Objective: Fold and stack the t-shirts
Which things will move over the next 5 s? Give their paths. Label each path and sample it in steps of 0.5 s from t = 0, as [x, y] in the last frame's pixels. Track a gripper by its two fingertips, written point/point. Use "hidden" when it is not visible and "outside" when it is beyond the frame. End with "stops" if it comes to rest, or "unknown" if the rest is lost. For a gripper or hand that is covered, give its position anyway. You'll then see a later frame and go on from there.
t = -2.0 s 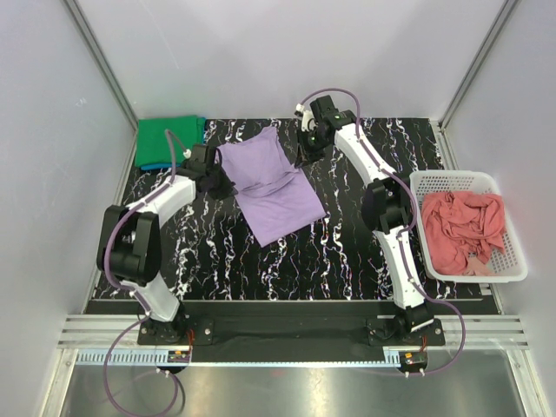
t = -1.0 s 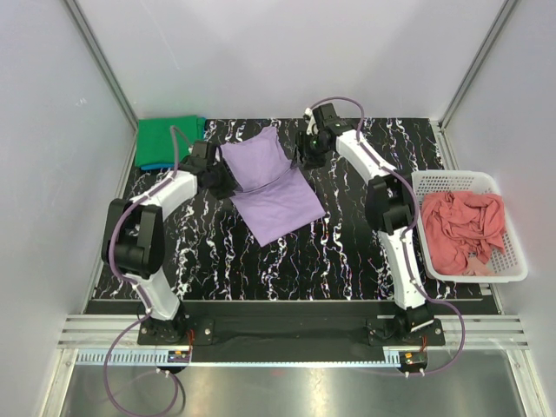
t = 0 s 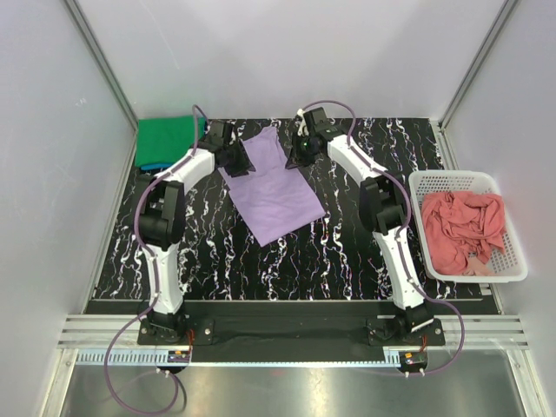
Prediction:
purple t-shirt: [268, 185] [268, 185] [268, 185] [267, 189] [277, 204] [277, 204] [278, 205] [279, 206] [280, 207] [279, 209] [279, 205]
robot's left gripper: [248, 172]/[254, 169] [237, 202]/[249, 196] [253, 247]/[265, 239] [242, 246]/[255, 237] [227, 261]/[240, 251] [247, 263]/[259, 254] [247, 265]/[258, 254] [249, 266]/[259, 256] [248, 272]/[257, 260] [249, 268]/[249, 268] [249, 256]/[249, 256]
robot's right gripper: [286, 167]/[288, 167] [310, 184]/[324, 184] [313, 203]/[322, 205] [317, 222]/[319, 222] [318, 239]/[329, 243] [319, 244]/[331, 248] [324, 253]/[324, 253] [322, 255]/[322, 255] [324, 259]/[324, 259] [325, 257]/[325, 257] [329, 250]/[329, 250]

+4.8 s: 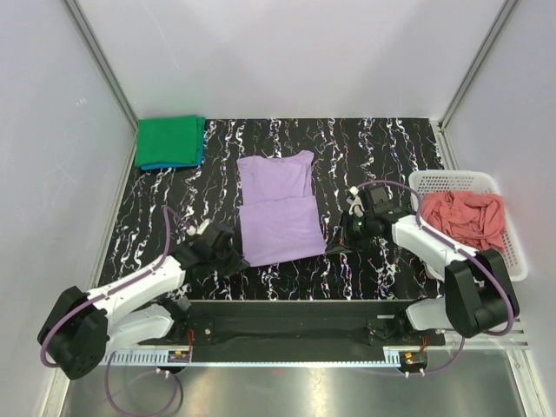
purple t-shirt: [279, 210] [278, 197] [276, 188] [277, 179] [275, 167] [271, 155] [273, 151] [275, 155] [275, 155] [274, 157] [272, 158]
robot's left gripper: [248, 264]/[248, 264] [247, 235]/[247, 235] [239, 185]/[239, 185] [244, 158]/[244, 158] [243, 143]/[243, 143] [244, 119]/[244, 119] [251, 116]/[251, 116] [243, 122]/[250, 115] [247, 142]/[254, 138] [242, 174]/[248, 170] [235, 170]/[243, 165]
robot's right gripper: [327, 250]/[327, 250] [328, 231]/[328, 231] [313, 178]/[313, 178] [314, 153]/[314, 153] [308, 141]/[308, 141] [303, 124]/[303, 124] [308, 126]/[308, 126] [322, 129]/[326, 132] [294, 146]/[298, 148] [306, 168]/[309, 170] [300, 169]/[304, 171]

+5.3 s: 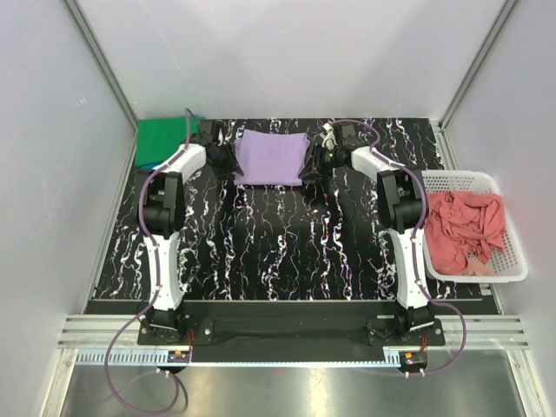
robot's left gripper: [236, 178]/[244, 173] [236, 178]/[243, 173] [234, 177]/[242, 173] [233, 177]/[243, 172] [230, 187]/[240, 182] [231, 182]/[239, 178] [235, 178]/[235, 178] [233, 179]/[233, 179] [227, 180]/[234, 177] [233, 160]/[240, 157] [224, 172]/[234, 167]
robot's right gripper: [299, 177]/[303, 179] [301, 182]/[301, 182] [301, 182]/[301, 182] [298, 180]/[303, 182] [294, 186]/[299, 188] [293, 187]/[296, 188] [294, 188]/[294, 188] [299, 193]/[299, 193] [298, 194]/[303, 196] [290, 161]/[293, 163] [298, 166]/[309, 172]

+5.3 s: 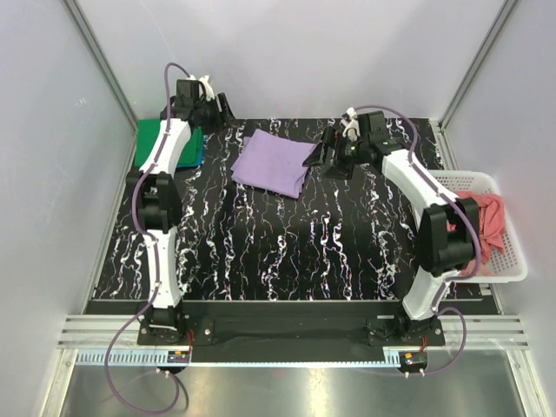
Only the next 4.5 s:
purple t-shirt: [273, 163] [273, 163] [273, 163] [265, 163] [239, 152] [207, 142] [183, 135] [173, 138] stops
robot's left gripper: [224, 129]/[238, 124] [237, 157]/[251, 153] [248, 159]/[251, 158] [246, 158]/[246, 158] [220, 134]/[220, 134] [198, 118]/[198, 118] [167, 108]/[167, 108] [128, 136]/[150, 125] [187, 127]/[216, 119] [233, 165]/[259, 162]
robot's right gripper: [305, 165]/[323, 174] [306, 170]/[325, 178] [305, 170]/[324, 177] [306, 168]/[324, 175] [306, 163]/[324, 170] [305, 158]/[323, 164] [304, 159]/[322, 165] [305, 162]/[324, 167] [312, 153]/[333, 162] [335, 152]/[360, 161]

